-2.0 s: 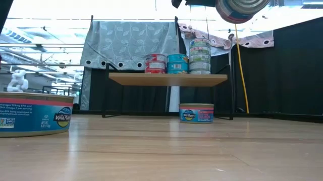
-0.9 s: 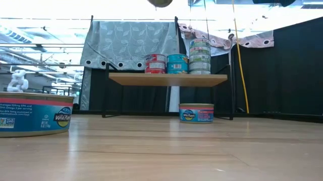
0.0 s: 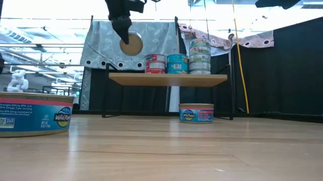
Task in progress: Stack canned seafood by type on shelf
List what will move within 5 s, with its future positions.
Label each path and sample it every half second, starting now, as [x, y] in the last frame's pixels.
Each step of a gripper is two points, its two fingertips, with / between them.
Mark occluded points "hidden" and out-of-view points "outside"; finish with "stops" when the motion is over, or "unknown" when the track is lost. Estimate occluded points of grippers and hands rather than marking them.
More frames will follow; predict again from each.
blue and pink salmon can: [132, 44] [131, 60] [129, 63] [127, 64] [129, 65] [130, 65] [132, 66] [149, 62] [158, 84] [164, 113] [164, 113]
blue and pink salmon can: [196, 113] [196, 113] [196, 113] [196, 113] [196, 113] [196, 113] [196, 113] [196, 113] [202, 114] [208, 114] [208, 114]
robot's left gripper: [126, 39]/[127, 43] [127, 54]/[127, 59] [124, 57]/[124, 64] [124, 63]/[126, 68] [125, 64]/[128, 70] [128, 66]/[130, 70] [129, 66]/[133, 70] [131, 70]/[136, 72] [125, 61]/[128, 68] [122, 64]/[123, 68] [157, 67]/[160, 71]
robot's right gripper: outside/[256, 5] outside/[256, 6] outside/[258, 9] outside/[259, 9] outside/[261, 13] outside/[261, 14] outside/[264, 18] outside/[264, 18] [281, 0]/[265, 19] [284, 0]/[266, 20] [284, 18]/[264, 29]

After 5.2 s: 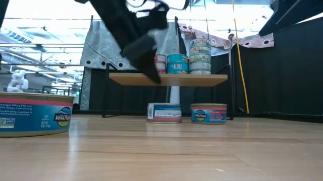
blue and pink salmon can: [164, 113] [164, 113] [166, 113] [168, 113] [169, 113] [167, 113] [163, 113] [157, 113] [151, 114] stops
robot's left gripper: [155, 78]/[159, 83] [151, 96]/[151, 96] [151, 103]/[151, 103] [151, 108]/[151, 108] [155, 94]/[155, 94] [157, 104]/[157, 104] [150, 110]/[150, 110] [142, 110]/[142, 110] [140, 92]/[140, 92] [133, 97]/[133, 97] [125, 104]/[125, 104]
robot's right gripper: [278, 27]/[261, 34] [254, 44]/[246, 44] [243, 51]/[238, 50] [234, 46]/[230, 46] stops

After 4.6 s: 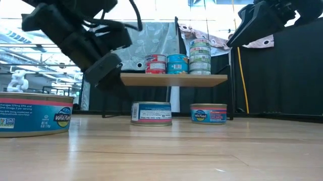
blue and pink salmon can: [151, 114] [151, 114] [153, 114] [155, 114] [154, 114] [152, 114] [152, 114] [153, 114] [153, 114] [158, 114] [161, 114]
blue and pink salmon can: [31, 115] [31, 115] [31, 115] [31, 115] [19, 115] [6, 115] [2, 114] stops
robot's left gripper: [130, 100]/[130, 100] [125, 104]/[125, 104] [133, 100]/[133, 100] [136, 105]/[136, 105] [127, 112]/[127, 112] [115, 119]/[115, 119] [138, 94]/[138, 94] [133, 103]/[133, 103] stops
robot's right gripper: [232, 46]/[228, 46] [232, 46]/[228, 46] [232, 46]/[228, 46] [232, 46]/[228, 46] [232, 47]/[228, 46] [233, 47]/[229, 47] [203, 56]/[202, 59] [175, 89]/[175, 89] [165, 103]/[165, 103] [173, 103]/[173, 103] [174, 98]/[174, 98]

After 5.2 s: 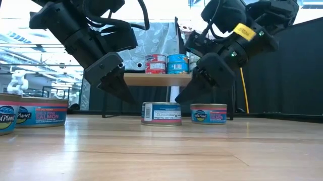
blue and pink salmon can: [161, 114] [164, 114] [170, 114] [175, 115] [182, 115] [183, 115] [179, 115] [177, 115] [175, 115] [174, 112] [168, 107]
robot's left gripper: [133, 103]/[133, 103] [133, 103]/[133, 103] [135, 101]/[135, 101] [151, 79]/[151, 79] [158, 95]/[158, 95] [167, 97]/[167, 97] [167, 105]/[167, 105] [163, 91]/[164, 91] [153, 102]/[153, 102] [150, 104]/[150, 104] [144, 109]/[144, 110]
robot's right gripper: [177, 102]/[177, 102] [183, 106]/[183, 106] [194, 111]/[194, 111] [199, 111]/[199, 111] [199, 100]/[199, 100] [200, 96]/[200, 96] [209, 97]/[209, 97] [219, 110]/[219, 110] [201, 120]/[201, 120] [194, 111]/[194, 111] [185, 88]/[185, 88]

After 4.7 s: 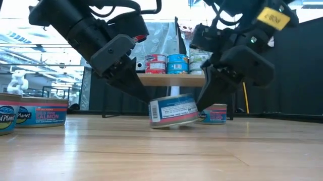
blue and pink salmon can: [174, 111] [164, 104] [163, 103] [163, 103] [161, 103] [160, 103] [159, 104] [158, 104] [157, 104] [155, 104] [165, 74]
robot's left gripper: [149, 104]/[149, 104] [145, 110]/[145, 110] [127, 98]/[127, 98] [137, 16]/[125, 6] [165, 32]/[149, 48] [158, 41]/[172, 27] [126, 43]/[145, 28] [104, 41]/[122, 28] [102, 37]/[119, 23] [104, 34]/[118, 25] [106, 31]/[114, 26]
robot's right gripper: [193, 106]/[193, 106] [177, 77]/[177, 77] [180, 61]/[180, 61] [226, 49]/[226, 49] [216, 70]/[216, 70] [221, 70]/[220, 73] [178, 42]/[191, 59] [140, 56]/[169, 74] [138, 93]/[168, 92] [157, 103]/[168, 98] [167, 91]/[174, 84]

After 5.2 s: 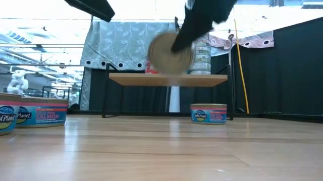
blue and pink salmon can: [171, 54] [177, 0] [176, 0] [174, 0] [171, 0] [154, 18] [137, 36] [132, 51] [130, 65] stops
robot's left gripper: [111, 21]/[114, 16] outside outside outside outside outside [131, 22]/[131, 30] [129, 47]/[128, 55] [129, 59]/[127, 66] [131, 60]/[131, 71] [134, 60]/[135, 69]
robot's right gripper: [175, 55]/[179, 52] outside outside outside outside outside outside outside stops

